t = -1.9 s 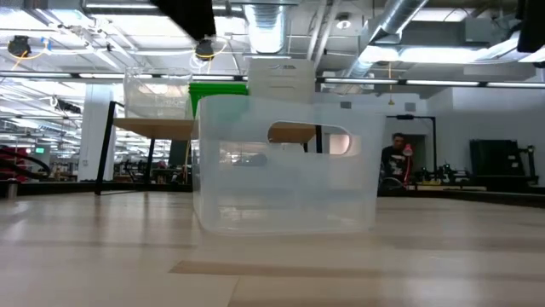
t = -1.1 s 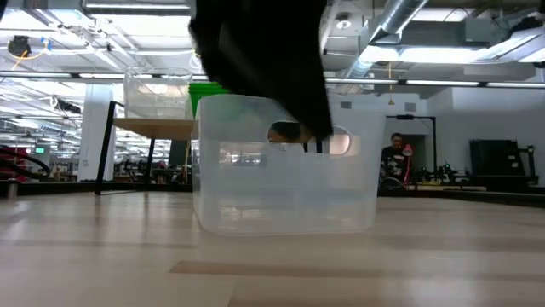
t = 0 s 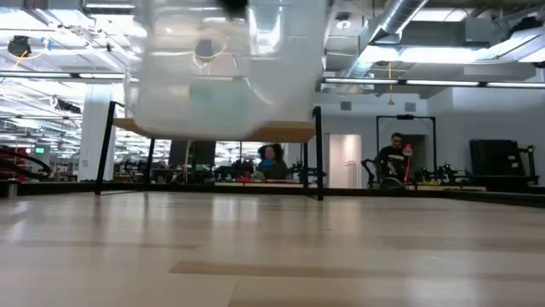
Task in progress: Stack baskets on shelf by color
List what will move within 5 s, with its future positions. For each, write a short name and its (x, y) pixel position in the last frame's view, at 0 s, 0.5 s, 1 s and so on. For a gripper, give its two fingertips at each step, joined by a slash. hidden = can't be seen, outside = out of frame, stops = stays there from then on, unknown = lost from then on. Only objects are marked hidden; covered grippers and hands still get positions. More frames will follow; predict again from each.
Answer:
frosted translucent plastic basket: (228, 58) (181, 2) hidden hidden hidden (168, 1) (172, 3) (175, 26) (175, 62) (175, 68) (169, 61)
clear plastic basket: (158, 95) (158, 95) (158, 95) (158, 95) (158, 95) (158, 95) (158, 95) (157, 95) (156, 95) (152, 92) (145, 90)
left gripper: (236, 14)/(239, 15) outside outside outside outside outside (177, 9)/(178, 7) (173, 28)/(174, 28) (165, 59)/(168, 64) (162, 62)/(167, 70) (156, 59)/(159, 60)
right gripper: outside outside (479, 39)/(484, 40) (382, 79)/(387, 80) (394, 94)/(398, 94) (402, 101)/(406, 101) (419, 94)/(425, 94) (433, 68)/(439, 69) (438, 33)/(443, 33) (445, 31)/(450, 31) (446, 32)/(451, 32)

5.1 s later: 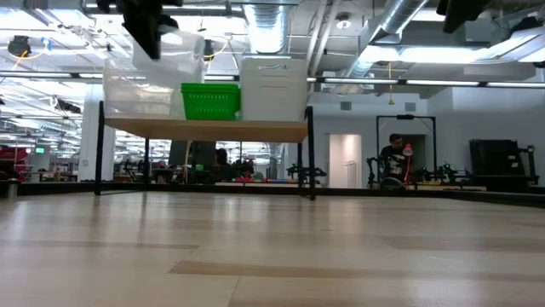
frosted translucent plastic basket: (168, 59) (162, 56) (157, 53) (155, 51) (154, 50) (150, 51) (143, 54) (137, 65) (145, 77) stops
left gripper: (155, 59)/(158, 58) (148, 55)/(151, 53) (142, 50)/(145, 49) (140, 47)/(143, 46) (139, 45)/(143, 43) (134, 46)/(138, 44) (126, 49)/(130, 48) (119, 53)/(127, 50) (133, 59)/(148, 58) (137, 57)/(151, 58) outside
right gripper: (445, 32)/(450, 32) (443, 33)/(449, 33) (442, 33)/(447, 34) (442, 34)/(447, 34) (443, 35)/(448, 35) (441, 36)/(446, 36) (438, 37)/(443, 38) (434, 40)/(439, 40) (430, 43)/(435, 44) (406, 46)/(410, 46) (378, 39)/(382, 40)

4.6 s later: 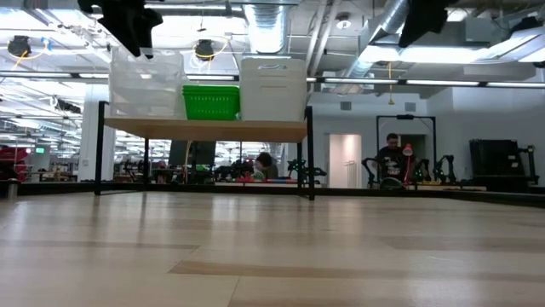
left gripper: (137, 56)/(151, 58) outside outside outside (175, 0)/(166, 0) (192, 25)/(182, 0) (180, 70)/(183, 55) (172, 71)/(173, 51) (157, 21)/(146, 0) (143, 36)/(126, 12) (136, 52)/(112, 28)
right gripper: (400, 46)/(404, 47) (372, 37)/(376, 39) (348, 30)/(352, 32) outside outside (453, 10)/(454, 13) (467, 0)/(468, 3) (470, 16)/(471, 20) (454, 0)/(456, 3) (442, 29)/(443, 32) (432, 54)/(433, 58)

